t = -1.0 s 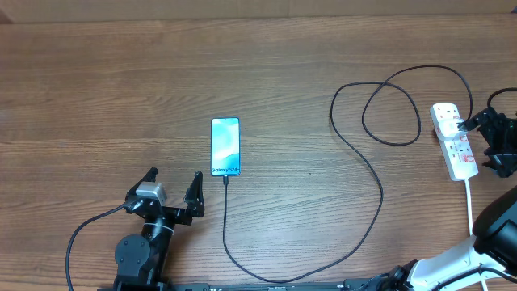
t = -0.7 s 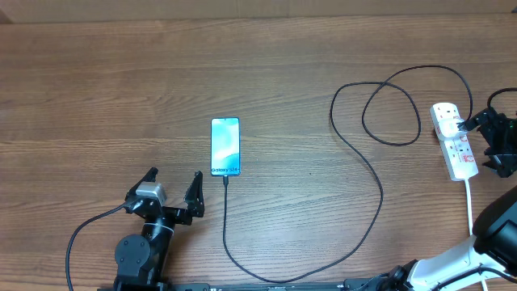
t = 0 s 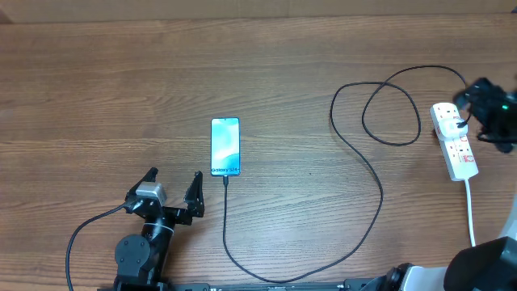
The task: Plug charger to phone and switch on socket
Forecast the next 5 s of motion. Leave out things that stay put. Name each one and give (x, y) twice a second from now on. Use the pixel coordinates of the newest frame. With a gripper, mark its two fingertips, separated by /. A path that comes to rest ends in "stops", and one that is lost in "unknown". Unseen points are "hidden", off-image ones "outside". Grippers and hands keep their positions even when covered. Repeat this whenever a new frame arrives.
robot's right gripper: (455, 99)/(486, 129) (371, 94)/(409, 109) (353, 100)/(393, 108) (339, 138)/(375, 138) (330, 162)/(362, 160) (329, 168)/(361, 164) (331, 174)/(363, 168) (333, 178)/(365, 171) (334, 183)/(367, 175) (335, 186)/(369, 177) (338, 182)/(372, 172)

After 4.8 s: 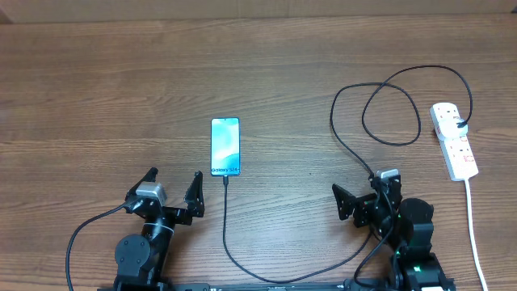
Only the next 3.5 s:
robot's right gripper: (336, 186)/(369, 177) (340, 178)/(376, 166) (347, 174)/(386, 159) stops

